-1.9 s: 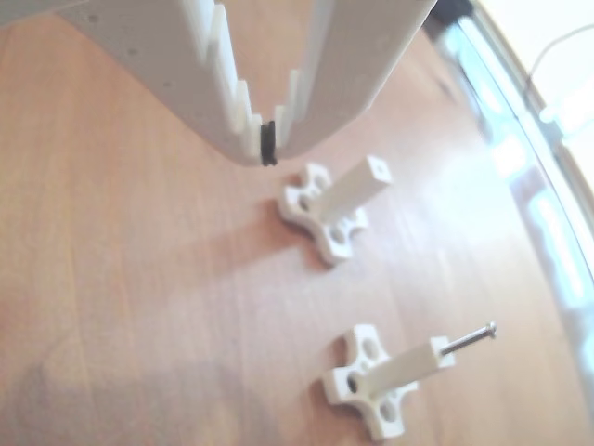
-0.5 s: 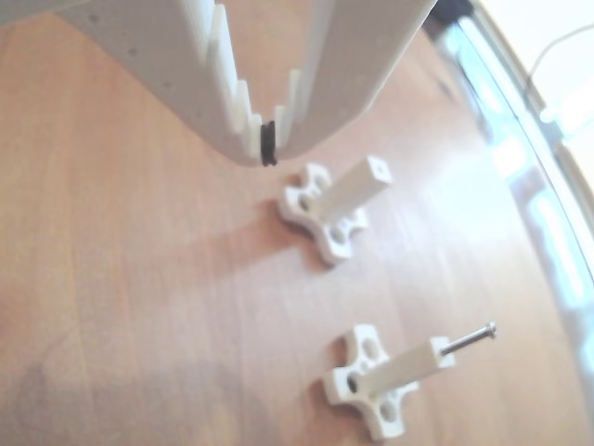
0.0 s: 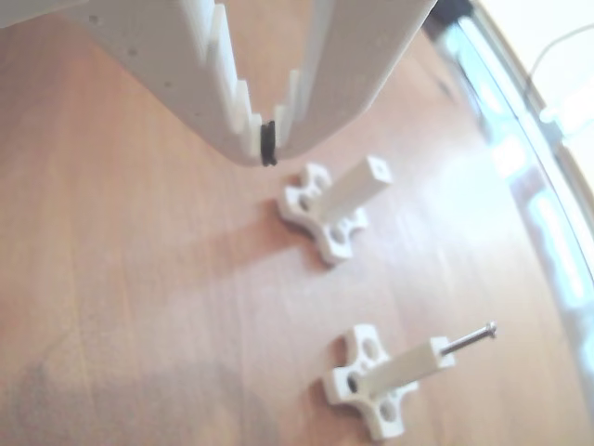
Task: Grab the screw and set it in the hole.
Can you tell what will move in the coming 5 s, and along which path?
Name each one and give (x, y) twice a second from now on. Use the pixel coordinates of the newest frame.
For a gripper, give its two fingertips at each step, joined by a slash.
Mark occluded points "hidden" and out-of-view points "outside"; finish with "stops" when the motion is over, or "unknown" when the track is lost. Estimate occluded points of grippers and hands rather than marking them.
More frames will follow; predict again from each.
silver screw: (470, 339) (470, 339) (549, 281) (462, 284) (430, 253) (397, 222) (365, 191) (340, 189) (315, 187) (302, 177) (296, 168)
white gripper: (265, 164)/(274, 164) (265, 164)/(274, 164) (265, 164)/(274, 164) (265, 166)/(274, 166) (265, 167)/(297, 168) (266, 168)/(321, 170) (266, 169)/(344, 172) (266, 168)/(347, 171) stops

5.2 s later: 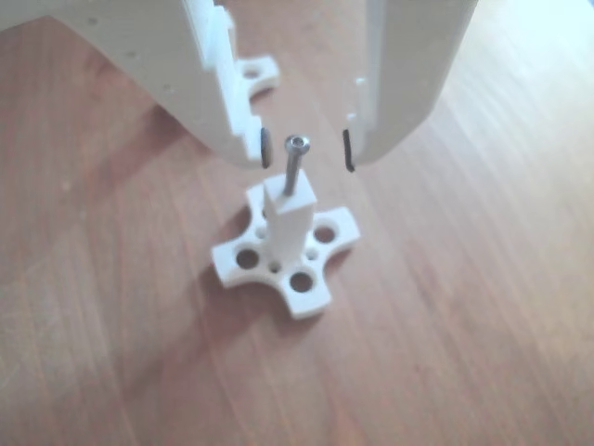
silver screw: (293, 165) (292, 158) (291, 150) (276, 146) stops
white gripper: (266, 166)/(352, 169) (266, 166)/(330, 168) (266, 166)/(309, 167) (265, 167)/(287, 167) stops

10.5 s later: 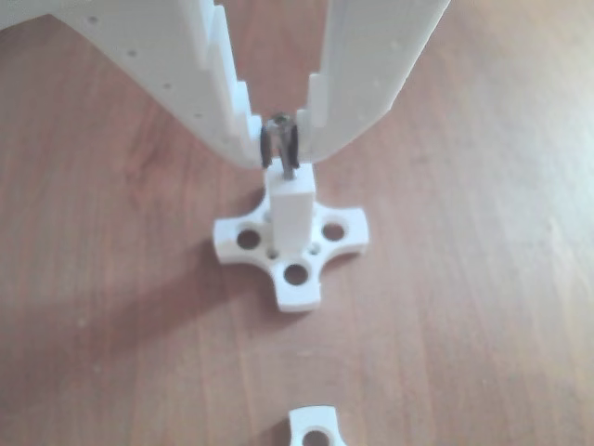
silver screw: (284, 146) (285, 146) (285, 147) (286, 148) (302, 144) (314, 151) (354, 147) (345, 186) (451, 155) (478, 136) (489, 118)
white gripper: (266, 166)/(296, 167) (266, 167)/(310, 168) (266, 167)/(325, 168) (266, 167)/(339, 169) (266, 166)/(373, 168) (266, 167)/(430, 166) (266, 168)/(460, 162) (266, 165)/(300, 166) (265, 165)/(278, 165) stops

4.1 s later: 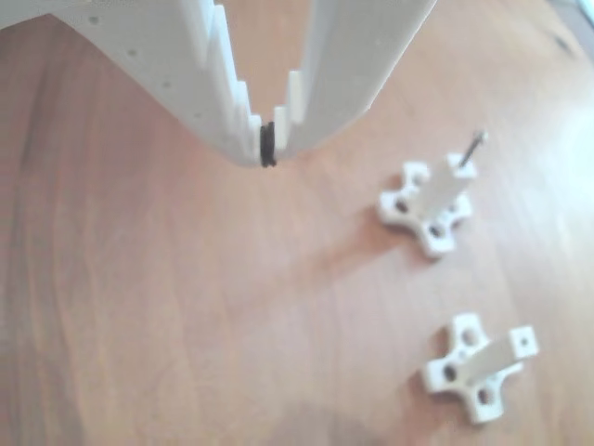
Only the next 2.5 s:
silver screw: (472, 149) (479, 133) (492, 113) (505, 101) (464, 131) (425, 151)

